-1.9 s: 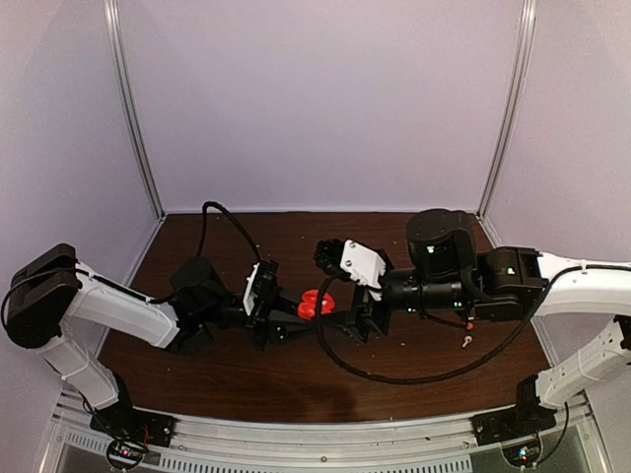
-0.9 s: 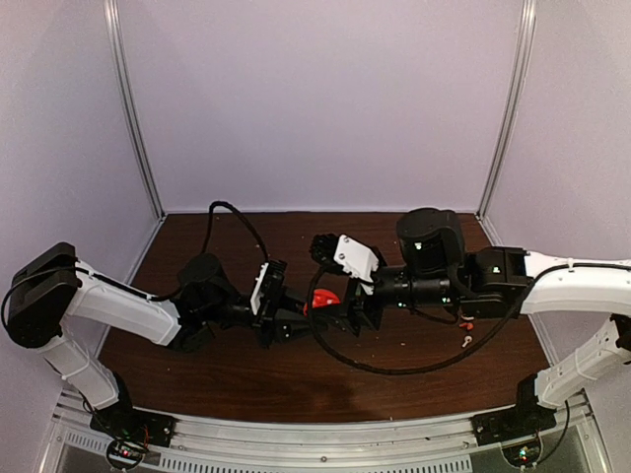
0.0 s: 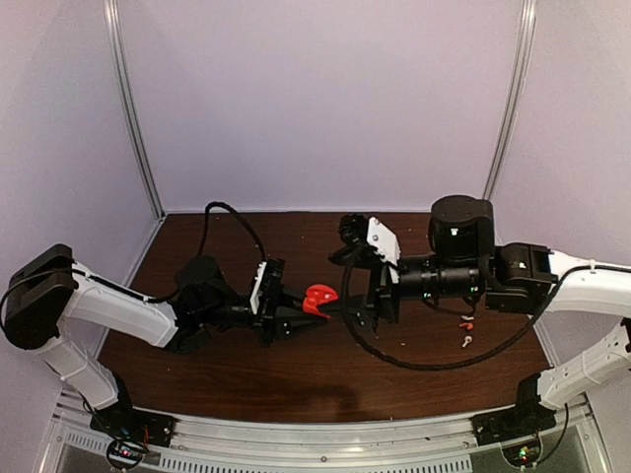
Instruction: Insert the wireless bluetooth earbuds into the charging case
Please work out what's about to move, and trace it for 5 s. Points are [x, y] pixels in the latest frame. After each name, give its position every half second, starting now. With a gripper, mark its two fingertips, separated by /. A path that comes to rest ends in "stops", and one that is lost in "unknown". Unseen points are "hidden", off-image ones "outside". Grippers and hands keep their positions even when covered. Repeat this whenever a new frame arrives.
red charging case: [319, 301] [303, 284] [300, 281] [298, 283] [298, 287] [299, 290] [299, 290] [299, 289] stops
red earbud: [466, 325] [466, 325] [466, 325] hidden hidden [464, 325] [461, 325] [459, 325] [459, 324] [457, 323] [423, 328]
robot's left gripper: [327, 309]/[326, 319] [310, 291]/[312, 300] [305, 289]/[308, 298] [303, 292]/[306, 300] [303, 294]/[305, 302] stops
robot's right gripper: [319, 307]/[330, 260] [345, 258]/[377, 224] [431, 285]/[464, 285] [459, 314]/[480, 325] [466, 320]/[479, 328] [465, 320]/[475, 326] [463, 322]/[471, 327] [460, 319]/[468, 323] [460, 317]/[467, 321] [459, 316]/[464, 318] [432, 321]/[435, 321]

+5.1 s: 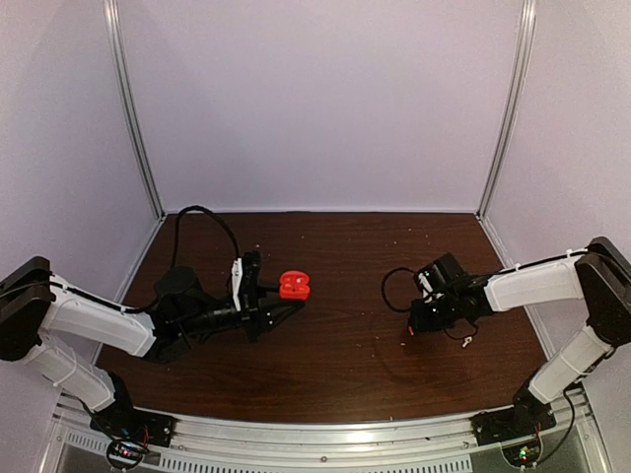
red charging case: [294, 285] [269, 273] [262, 271] [262, 271] [262, 271] [262, 271] [261, 271] [254, 272] [248, 276] [243, 282] [243, 284]
red earbud: [411, 330] [362, 359] hidden hidden [366, 371] [367, 371] hidden hidden [283, 250] [254, 280] [245, 286]
robot's left gripper: [300, 293]/[302, 301] [274, 277]/[277, 285] [268, 277]/[272, 285] [268, 278]/[272, 285] [268, 278]/[272, 285] [269, 279]/[272, 286] [269, 278]/[272, 285] [261, 277]/[264, 285] [259, 281]/[261, 291] [257, 287]/[259, 298] [258, 289]/[259, 300]
robot's right gripper: [409, 324]/[413, 323] [351, 349]/[353, 347] [352, 368]/[360, 359] [357, 370]/[364, 361] [354, 368]/[360, 361] [357, 370]/[362, 364] [349, 359]/[352, 355] [323, 261]/[327, 258] [277, 254]/[280, 250] [250, 285]/[253, 280] [243, 280]/[246, 275]

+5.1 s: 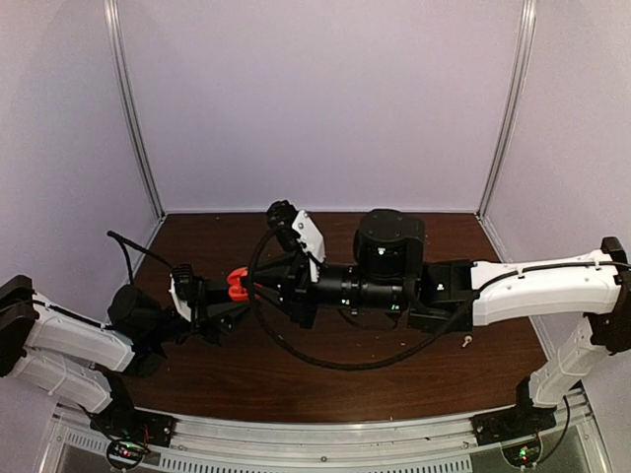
red charging case: [243, 284] [242, 284] [241, 282] [240, 281] [243, 281] [252, 283] [261, 284] [263, 286] [266, 291] stops
red earbud: [244, 286] [240, 287] [239, 287] [238, 287] [241, 287] [250, 287] [259, 289] [261, 290] [264, 294] stops
robot's left gripper: [257, 289]/[259, 300] [257, 289]/[258, 300] [255, 287]/[257, 298] [255, 286]/[257, 297] [255, 285]/[256, 296] [264, 287]/[265, 297] [272, 291]/[272, 301] [275, 296]/[276, 306] [275, 297]/[276, 307] [279, 303]/[279, 313] [280, 304]/[280, 313]
robot's right gripper: [243, 281]/[246, 276] [241, 281]/[244, 276] [242, 281]/[245, 277] [242, 283]/[248, 274] [241, 294]/[257, 268] [263, 289]/[276, 263] [273, 287]/[279, 277] [268, 296]/[271, 291] [269, 309]/[280, 282] [278, 297]/[294, 266] [267, 320]/[277, 290]

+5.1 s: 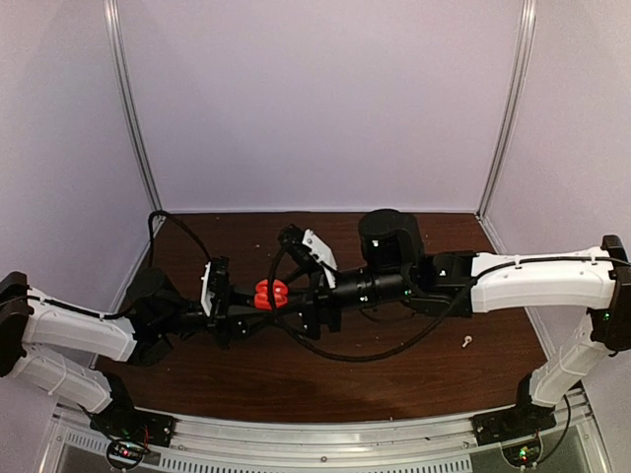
red charging case: [270, 294] [272, 295] [272, 295] [273, 296] [278, 297] [280, 302] [282, 302] [284, 306] [285, 309] [290, 310] [295, 312]
robot's left gripper: [280, 303]/[280, 313] [282, 304]/[281, 313] [282, 304]/[281, 314] [284, 300]/[284, 310] [289, 303]/[288, 312] [290, 309]/[289, 318] [291, 306]/[290, 314] [293, 312]/[289, 319] [295, 321]/[291, 328] [299, 323]/[295, 330] [303, 327]/[299, 333]
robot's right gripper: [266, 318]/[276, 290] [268, 312]/[275, 291] [268, 308]/[274, 291] [271, 304]/[275, 288] [277, 308]/[281, 293] [279, 316]/[283, 300] [297, 336]/[305, 292] [306, 338]/[313, 288] [299, 336]/[305, 292] [298, 337]/[302, 297] [297, 335]/[301, 297]

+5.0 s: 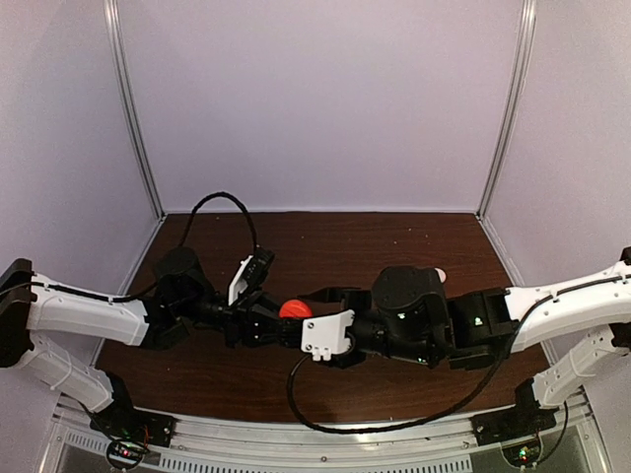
red charging case: [296, 312] [299, 310] [292, 287] [277, 257] [262, 256] [254, 265] stops
robot's left gripper: [304, 326]/[300, 333] [306, 322]/[302, 329] [302, 303]/[302, 308] [280, 255]/[285, 257] [258, 272]/[263, 271] [251, 276]/[258, 273] [224, 275]/[252, 268] [188, 230]/[217, 222] [195, 234]/[221, 230] [202, 237]/[227, 236] [203, 239]/[228, 238]
robot's right gripper: [297, 335]/[301, 298] [303, 327]/[305, 305] [316, 329]/[330, 280] [361, 278]/[397, 239] [368, 269]/[404, 240] [361, 278]/[394, 246] [365, 269]/[396, 243] [408, 246]/[441, 238] [431, 263]/[459, 262] [426, 282]/[452, 279] [427, 281]/[448, 279]

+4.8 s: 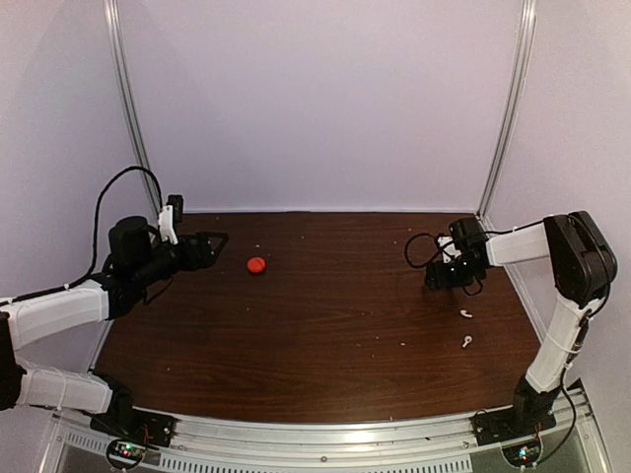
pale pink charging case: hidden hidden [405, 253] [345, 245] [338, 275] [339, 290] [339, 292] [339, 291] [337, 292] [326, 303] [320, 331]
robot's left gripper: [203, 238]/[227, 237] [205, 242]/[229, 241] [224, 256]/[244, 262] [268, 271]/[285, 301] [266, 258]/[275, 281] [297, 270]/[303, 286] [315, 283]/[322, 297] [332, 289]/[336, 299] [333, 291]/[335, 296] [318, 303]/[320, 312] [315, 327]/[314, 337]
robot's right gripper: [427, 282]/[449, 280] [427, 279]/[444, 277] [398, 257]/[413, 253] [339, 251]/[351, 243] [331, 287]/[349, 262] [327, 308]/[344, 283] [329, 306]/[346, 281] [329, 305]/[347, 280] [328, 309]/[351, 276] [346, 334]/[365, 291] [341, 353]/[348, 323]

